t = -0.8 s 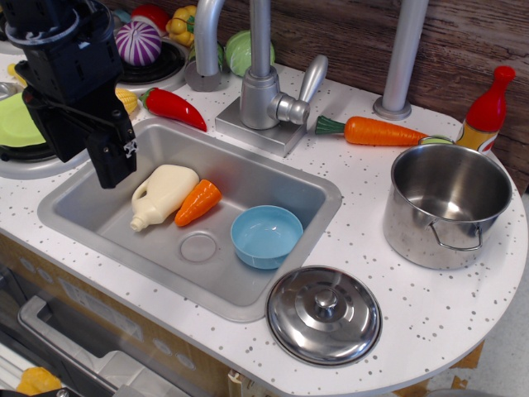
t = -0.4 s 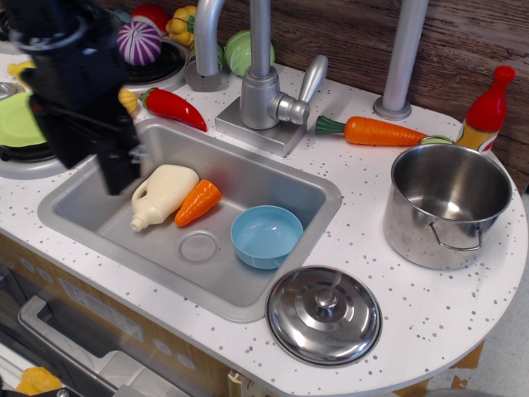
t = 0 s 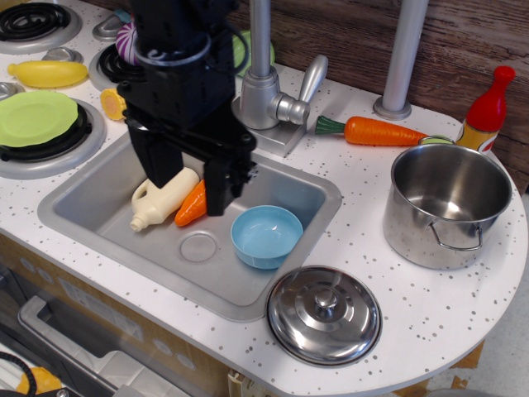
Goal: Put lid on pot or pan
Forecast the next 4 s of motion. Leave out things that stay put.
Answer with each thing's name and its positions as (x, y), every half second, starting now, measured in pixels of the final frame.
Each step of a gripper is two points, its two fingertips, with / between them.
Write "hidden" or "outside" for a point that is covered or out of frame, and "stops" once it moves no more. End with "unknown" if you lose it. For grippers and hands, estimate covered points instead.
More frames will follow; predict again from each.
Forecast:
round steel lid: (324, 315) (324, 315) (325, 313) (324, 306) (319, 299) (318, 292) (356, 242) (403, 183) (445, 156)
black robot gripper: (160, 184)/(216, 213) (245, 223)/(299, 256) (292, 254)/(345, 290) (283, 278)/(334, 313) (294, 291)/(329, 312) (304, 286)/(325, 297) (344, 234)/(366, 244) (392, 172)/(417, 182) (435, 143)/(462, 153)

